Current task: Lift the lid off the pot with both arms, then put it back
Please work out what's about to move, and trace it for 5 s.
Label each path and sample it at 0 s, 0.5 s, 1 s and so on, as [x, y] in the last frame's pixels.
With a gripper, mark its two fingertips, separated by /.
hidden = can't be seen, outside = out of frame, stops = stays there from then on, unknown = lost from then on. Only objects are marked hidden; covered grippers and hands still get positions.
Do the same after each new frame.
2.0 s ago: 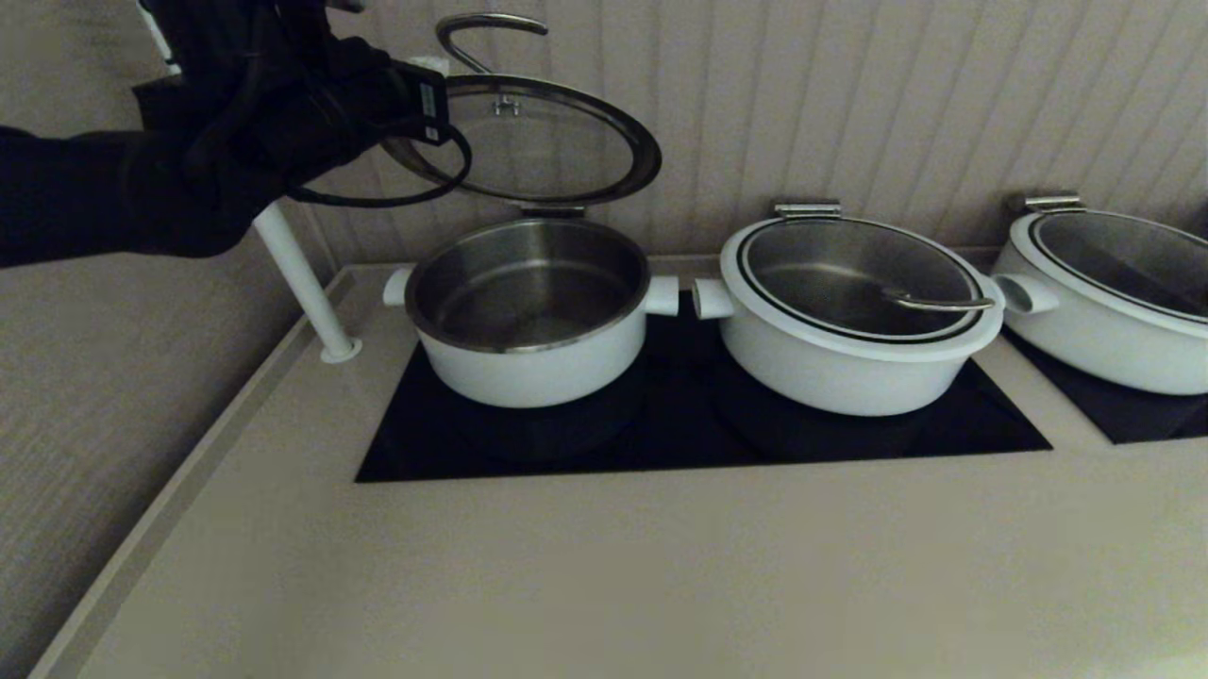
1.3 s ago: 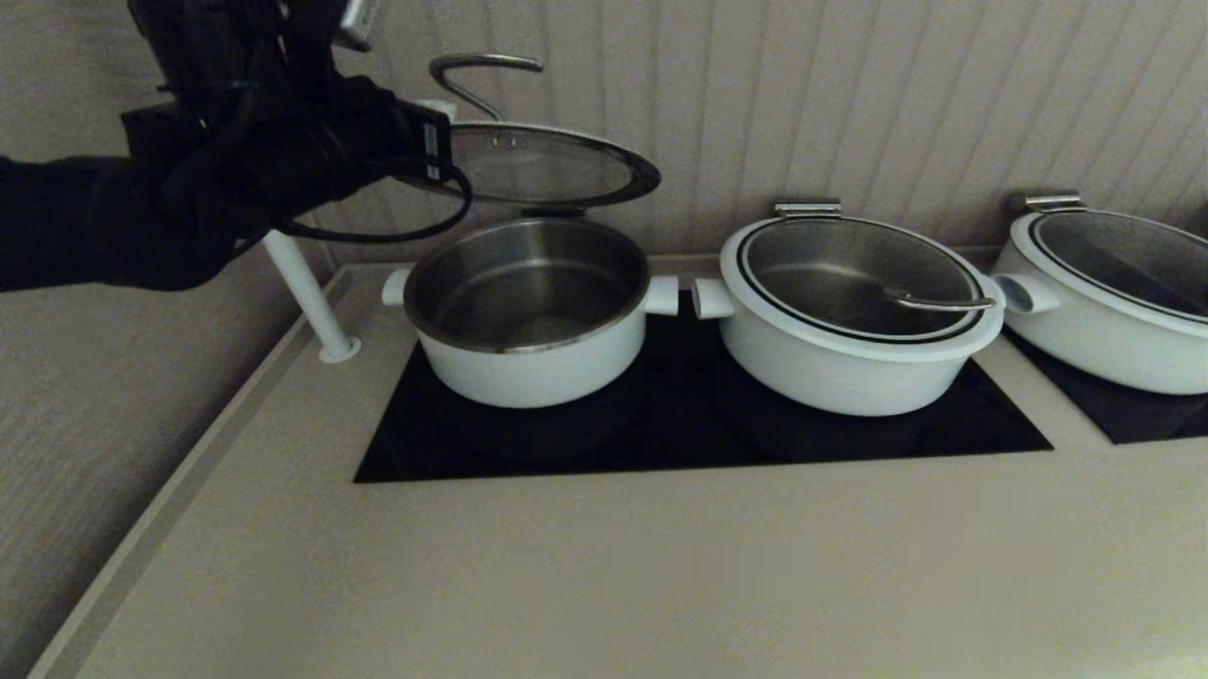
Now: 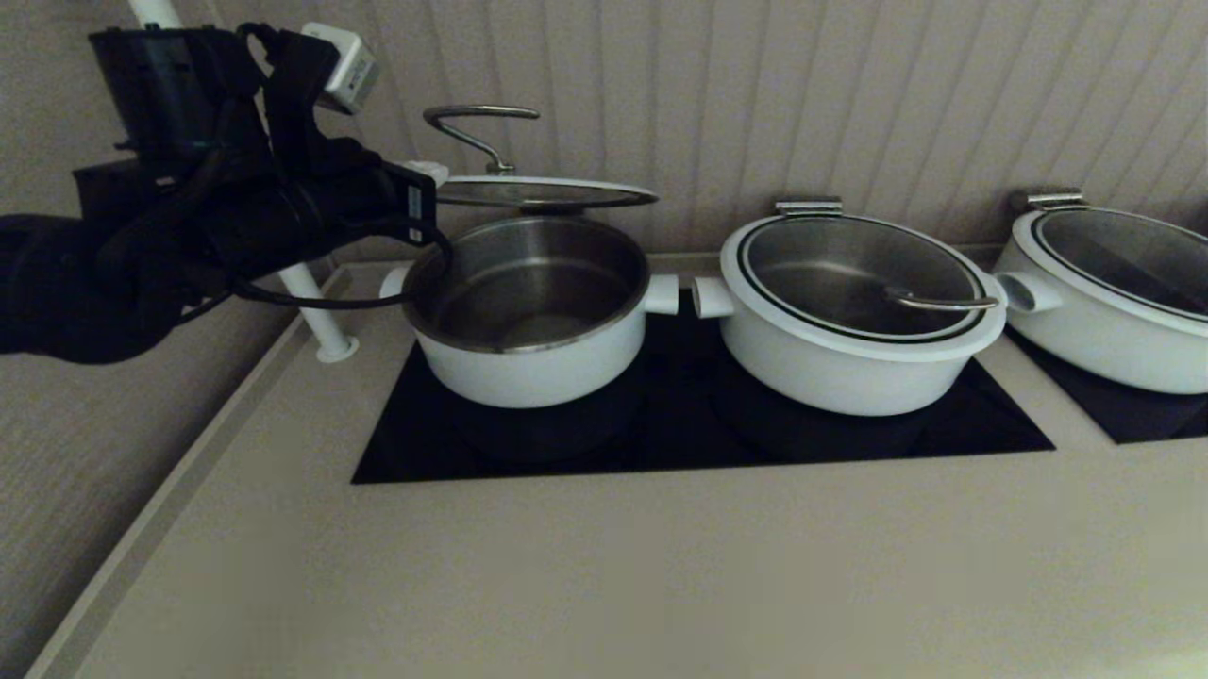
glass pot lid with white rim and metal handle: [523, 189] [523, 192] [523, 202] [523, 214] [523, 226] [523, 236] [523, 246] [523, 252] [523, 258] stops
robot's left gripper: [444, 168]/[447, 169] [455, 165]/[458, 166] [463, 175]/[466, 176] [461, 207]/[464, 208] [458, 231]/[461, 232] [457, 245]/[460, 246] [458, 267]/[460, 268] [456, 285]/[458, 286] [455, 298]/[457, 299] [463, 294]/[465, 295] [469, 307]/[471, 308]

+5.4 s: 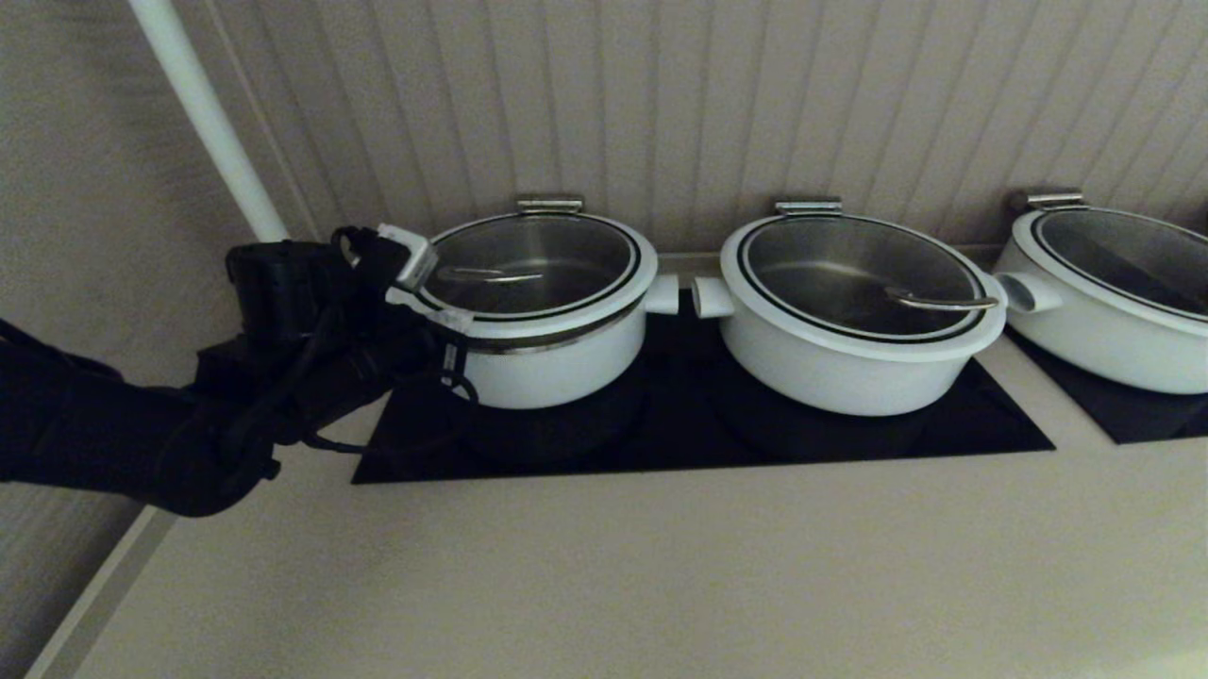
robot's left gripper: [470, 315]/[473, 316] [469, 332]/[472, 332] [466, 331]/[469, 332] [454, 333]/[457, 334] [429, 347]/[432, 348] [381, 365]/[384, 366] [330, 375]/[334, 377] [287, 363]/[291, 364] [204, 429]/[208, 430] [137, 564]/[142, 565] outside

